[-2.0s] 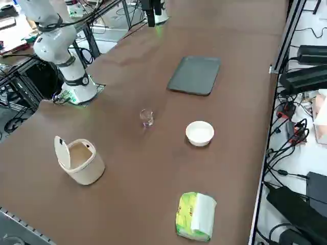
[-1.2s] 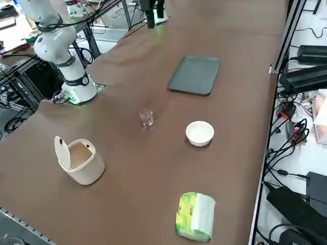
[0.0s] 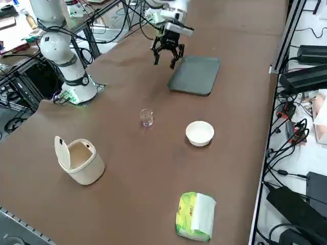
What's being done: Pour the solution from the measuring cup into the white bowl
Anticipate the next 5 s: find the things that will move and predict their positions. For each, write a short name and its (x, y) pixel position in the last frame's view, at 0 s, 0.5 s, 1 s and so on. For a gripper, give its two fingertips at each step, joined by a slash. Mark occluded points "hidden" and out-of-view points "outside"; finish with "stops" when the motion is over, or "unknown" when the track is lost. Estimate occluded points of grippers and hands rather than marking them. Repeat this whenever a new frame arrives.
small clear measuring cup: (147, 118) (147, 118) (147, 118) (147, 118) (147, 118) (147, 118) (147, 118) (147, 118) (151, 115) (159, 109) (176, 94)
gripper: (155, 64)/(172, 68) (151, 80)/(167, 87) (147, 94)/(160, 102) (145, 103)/(158, 112) (145, 108)/(157, 117) (143, 112)/(155, 121) (141, 114)/(152, 124) (141, 117)/(150, 125) (142, 117)/(151, 124) (151, 108)/(163, 115) (168, 95)/(182, 100)

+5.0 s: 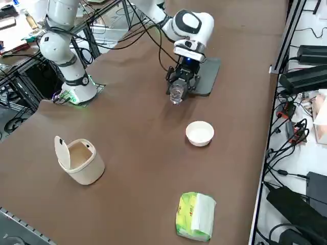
small clear measuring cup: (176, 94) (189, 92) (194, 95) (196, 100) (198, 105) (199, 108) hidden hidden hidden hidden hidden
gripper: (168, 95)/(182, 100) (181, 92)/(196, 96) (187, 100)/(202, 103) (189, 110)/(204, 112) (189, 110)/(204, 111) (189, 112)/(204, 112) (188, 115)/(202, 114) (190, 116)/(205, 114) (196, 114)/(212, 113) (197, 117)/(213, 117) (193, 116)/(208, 115)

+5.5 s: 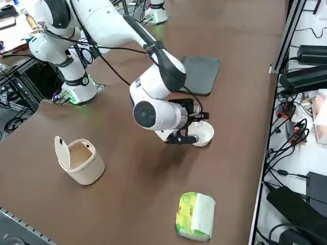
small clear measuring cup: (197, 112) (193, 111) (190, 110) (186, 109) (171, 107) (157, 104) (148, 108) (144, 118) (144, 120) stops
gripper: (191, 119)/(205, 117) (191, 118)/(205, 117) (186, 119)/(202, 117) (177, 109)/(193, 111) (162, 99)/(175, 106) (149, 97)/(161, 105) (139, 107)/(150, 114) (136, 116)/(147, 123) (137, 119)/(147, 126) (137, 119)/(149, 127) (139, 117)/(153, 125)

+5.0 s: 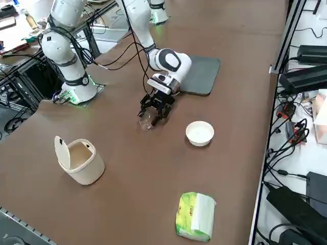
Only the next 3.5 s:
gripper: (139, 117)/(153, 125) (146, 109)/(160, 117) (152, 82)/(169, 90) (154, 55)/(173, 59) (156, 49)/(171, 44) (153, 39)/(164, 28) (154, 30)/(162, 18) (149, 33)/(157, 21)

